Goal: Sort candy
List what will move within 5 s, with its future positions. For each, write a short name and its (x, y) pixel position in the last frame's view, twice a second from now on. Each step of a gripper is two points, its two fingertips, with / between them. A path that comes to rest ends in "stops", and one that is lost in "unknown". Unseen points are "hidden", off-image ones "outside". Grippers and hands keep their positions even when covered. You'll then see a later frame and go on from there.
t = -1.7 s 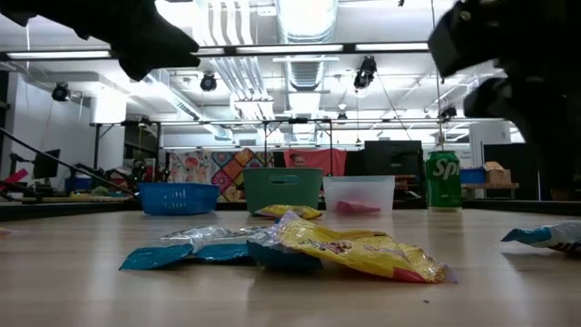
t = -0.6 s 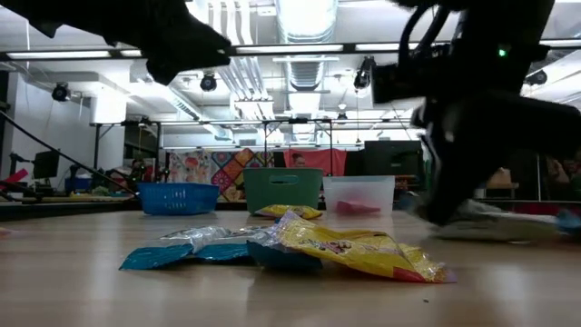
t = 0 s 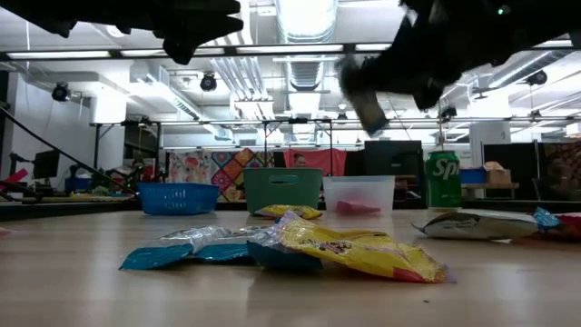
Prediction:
blue and white candy packet: (361, 94) (362, 55) (351, 42) (337, 37) (324, 34) (312, 42) (301, 51) (286, 72) (283, 118) hidden hidden
robot's left gripper: (241, 23)/(238, 9) (246, 18)/(242, 3) (257, 23)/(256, 14) (254, 52)/(253, 43) (276, 23)/(272, 5) (326, 15)/outside (319, 39)/(319, 37) (277, 81)/(277, 80) (288, 123)/(288, 123) (285, 164)/(286, 164) (269, 170)/(274, 171)
robot's right gripper: (345, 86)/(346, 87) (353, 38)/(353, 39) (320, 33)/(320, 34) (320, 80)/(320, 80) (319, 4)/(319, 5) outside (306, 13)/(303, 25) (334, 70)/(341, 86) (344, 107)/(353, 120) (352, 120)/(361, 131) (352, 119)/(361, 132)

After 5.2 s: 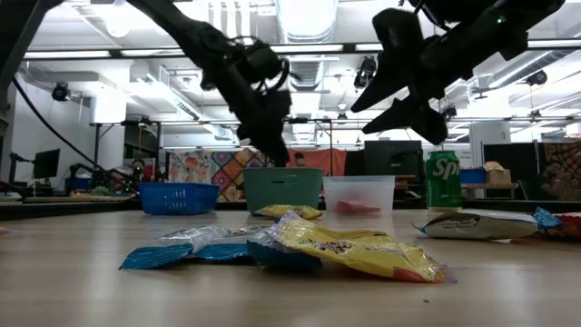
blue and white candy packet: (486, 224) (486, 224) (486, 224) (486, 224) (486, 224) (486, 224) (485, 224) (481, 224) (446, 210) (379, 176) (320, 147)
robot's left gripper: (279, 160)/(285, 159) (306, 109)/(308, 105) (274, 28)/(268, 17) (245, 7)/outside (251, 22)/(244, 8) (265, 35)/(260, 21) (282, 36)/(278, 23) (282, 30)/(278, 16) (280, 38)/(276, 23) (271, 48)/(265, 31) (231, 46)/(225, 28)
robot's right gripper: (354, 112)/(363, 130) (365, 127)/(376, 147) (397, 162)/(408, 168) (376, 157)/(384, 162) (379, 161)/(385, 164) (416, 157)/(416, 161) (470, 174)/(471, 179) (453, 239)/(454, 242) (445, 240)/(444, 241) (333, 153)/(334, 156) (271, 102)/(273, 103)

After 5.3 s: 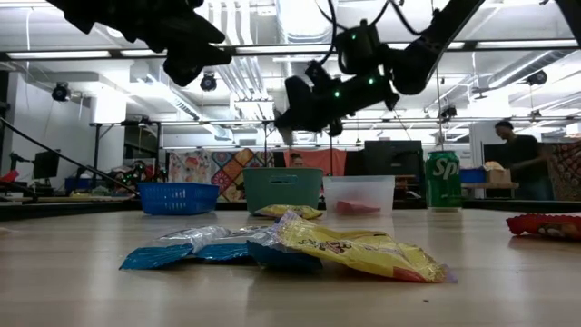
yellow candy packet: (2, 232) (2, 232) (2, 232) (2, 232) (2, 232) (2, 232) (4, 217) (19, 203) (87, 189) (155, 175) (182, 175)
robot's left gripper: (226, 59)/(221, 42) (218, 78)/(215, 63) (167, 100)/(163, 80) (16, 132)/(10, 104) outside outside outside (17, 165)/(17, 165) (184, 104)/(184, 104) (186, 155)/(186, 155) (185, 164)/(187, 165)
robot's right gripper: (277, 125)/(283, 127) (272, 128)/(283, 134) (281, 109)/(290, 117) (279, 96)/(286, 106) (277, 100)/(284, 109) (279, 102)/(285, 111) (280, 103)/(286, 112) (291, 106)/(296, 114) (320, 90)/(319, 101) (321, 89)/(321, 102) (321, 95)/(321, 108)

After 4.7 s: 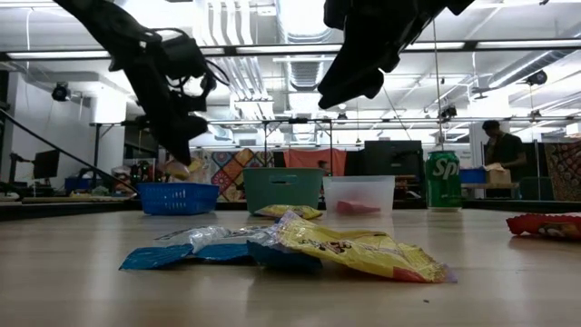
red candy packet: (558, 226) (558, 226) (558, 226) (558, 226) (559, 227) (554, 225) (512, 189) (414, 142) (359, 152) (355, 202) (355, 203)
yellow candy packet: (182, 170) (182, 178) (182, 187) stops
robot's left gripper: (186, 163)/(186, 163) (185, 161)/(189, 163) (191, 142)/(195, 142) (217, 99)/(218, 96) (220, 94)/(221, 93) (220, 96)/(221, 94) (225, 116)/(226, 116) (229, 112)/(230, 112) (229, 112)/(231, 111) (229, 113)/(230, 112) (225, 108)/(224, 106)
robot's right gripper: (321, 93)/(321, 106) (322, 95)/(322, 108) (375, 120)/(377, 134) (493, 134)/(506, 151) (577, 208)/outside (570, 230)/(574, 230) (532, 210)/(532, 210) (395, 128)/(395, 128) (360, 152)/(362, 152) (354, 153)/(362, 154) (317, 146)/(319, 147)

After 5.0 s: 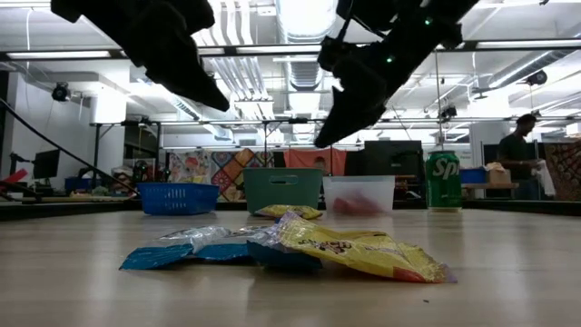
yellow Sour Patch packet: (288, 213) (288, 213) (282, 203) (276, 193) (264, 121) (245, 93) (234, 113) (202, 139) (185, 169) (182, 189) (182, 189)
robot's left gripper: (225, 108)/(224, 106) (223, 105)/(222, 103) (223, 104)/(222, 102) (233, 100)/(229, 98) (234, 94)/(220, 85) (240, 88)/(230, 77) (238, 90)/(238, 89) (199, 134)/(199, 134) (181, 165)/(181, 165) (178, 180)/(179, 180) (175, 180)/(179, 178)
robot's right gripper: (317, 146)/(319, 147) (295, 198)/(304, 193) (293, 225)/(298, 221) (282, 186)/(283, 186) (274, 110)/(274, 111) (256, 82)/(256, 83) (259, 60)/(261, 74) (269, 58)/(276, 79) stops

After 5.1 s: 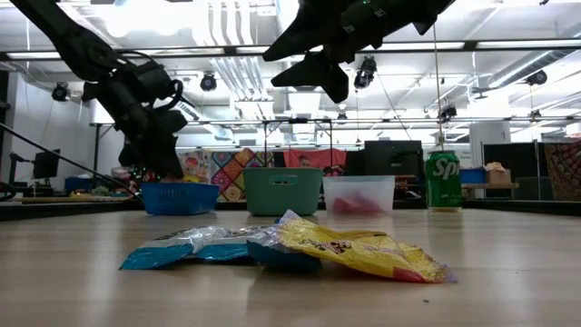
blue and white candy packet: hidden hidden hidden hidden hidden hidden hidden hidden hidden (211, 53) (224, 56)
robot's left gripper: (175, 180)/(179, 177) (172, 166)/(176, 163) (174, 143)/(177, 138) (163, 122)/(165, 112) outside outside outside outside (165, 89)/(167, 85) (218, 49)/(224, 46) (229, 48)/(236, 44)
robot's right gripper: (266, 61)/(273, 82) (266, 62)/(273, 83) (276, 68)/(284, 91) (354, 122)/(362, 142) (352, 125)/(358, 142) (353, 125)/(358, 141) (354, 126)/(357, 141) (360, 127)/(361, 142) (280, 103)/(285, 118) (221, 71)/(235, 83) (223, 70)/(237, 80)

